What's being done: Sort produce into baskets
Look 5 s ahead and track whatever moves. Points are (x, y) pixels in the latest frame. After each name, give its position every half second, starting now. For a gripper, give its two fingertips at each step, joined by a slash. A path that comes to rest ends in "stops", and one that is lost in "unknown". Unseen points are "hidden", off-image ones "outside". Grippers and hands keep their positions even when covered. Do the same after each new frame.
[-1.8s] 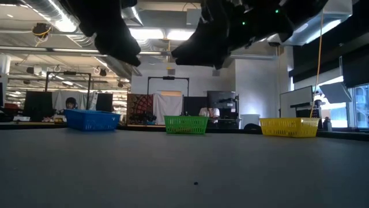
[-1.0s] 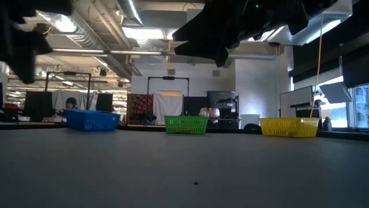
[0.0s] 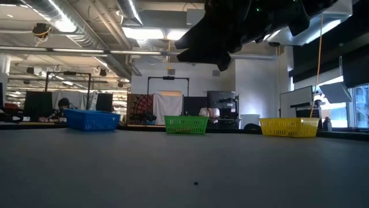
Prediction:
small reddish produce: hidden hidden hidden hidden hidden hidden (9, 65) (89, 70) hidden hidden hidden
robot's left gripper: outside outside outside outside outside outside (8, 72)/(3, 65) (88, 73)/(89, 71) (98, 78)/(101, 78) (95, 81)/(98, 82) (93, 81)/(97, 82)
robot's right gripper: (176, 47)/(178, 59) (176, 48)/(179, 60) (177, 50)/(179, 62) (179, 56)/(182, 67) stops

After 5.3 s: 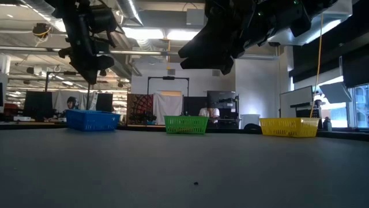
robot's left gripper: (90, 81)/(94, 83) (88, 82)/(95, 85) (107, 81)/(112, 81) (112, 75)/(117, 73) (105, 66)/(107, 61) (75, 51)/(69, 38) outside outside outside outside outside

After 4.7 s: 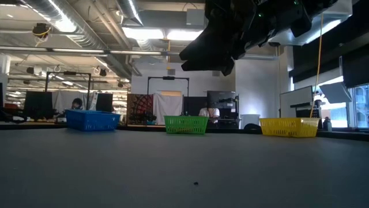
robot's left gripper: outside outside outside outside (90, 16)/(88, 10) (141, 7)/(142, 3) outside (173, 5)/outside (173, 7)/(176, 2) (170, 12)/outside outside
robot's right gripper: (180, 58)/(183, 69) (181, 59)/(183, 70) (181, 59)/(183, 70) (180, 56)/(182, 68) (170, 27)/(174, 52) (162, 25)/(166, 48) (159, 11)/(162, 37) (159, 14)/(161, 27) (160, 21)/(160, 23) (160, 19)/(160, 19) (160, 18)/(160, 20)

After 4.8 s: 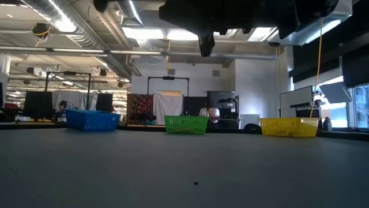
slender green vegetable: (166, 7) (171, 37) (178, 65) (188, 84) (195, 89) (201, 90) (199, 98) (198, 106) (196, 114) (195, 121) (193, 127)
robot's left gripper: outside (126, 12)/outside (129, 32)/(128, 24) (129, 34)/(128, 26) (131, 36)/(131, 28) (133, 37)/(133, 31) (133, 37)/(133, 31) (134, 40)/(134, 35) (135, 42)/(136, 36) (134, 43)/(136, 36) (123, 41)/(119, 28)
robot's right gripper: (160, 13)/(160, 16) (162, 40)/(162, 42) (175, 82)/(176, 82) (186, 95)/(187, 95) (194, 97)/(195, 98) (198, 97)/(199, 98) (193, 85)/(193, 85) (195, 113)/(196, 114) (195, 115)/(199, 116) (185, 100)/(189, 103) (182, 75)/(182, 80)

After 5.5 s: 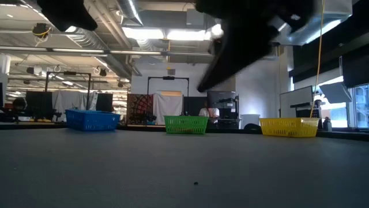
robot's left gripper: (95, 27)/(80, 4) (74, 5)/outside outside outside outside outside outside outside outside outside outside
robot's right gripper: (204, 91)/(201, 93) (221, 111)/(219, 111) (219, 108)/(216, 109) (220, 108)/(216, 109) (220, 108)/(216, 109) (220, 108)/(215, 108) (220, 108)/(215, 108) (220, 108)/(215, 108) (215, 104)/(211, 105) stops

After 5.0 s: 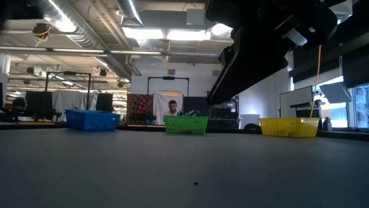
small dark round produce: hidden (91, 46) (105, 58) (99, 64) (94, 69) hidden hidden hidden hidden hidden hidden
robot's left gripper: outside (91, 49)/(91, 48) (105, 60)/(106, 61) (95, 68)/(97, 70) (91, 70)/(93, 72) (90, 73)/(94, 75) (92, 75)/(98, 79) (108, 75)/(112, 76) (102, 63)/(102, 60) (66, 44)/(59, 33) outside
robot's right gripper: (214, 103)/(210, 104) (212, 101)/(208, 102) (212, 101)/(208, 103) (214, 109)/(211, 111) (214, 109)/(211, 111) (214, 109)/(211, 111) (214, 109)/(210, 110) (212, 107)/(209, 109) (215, 111)/(211, 113) stops

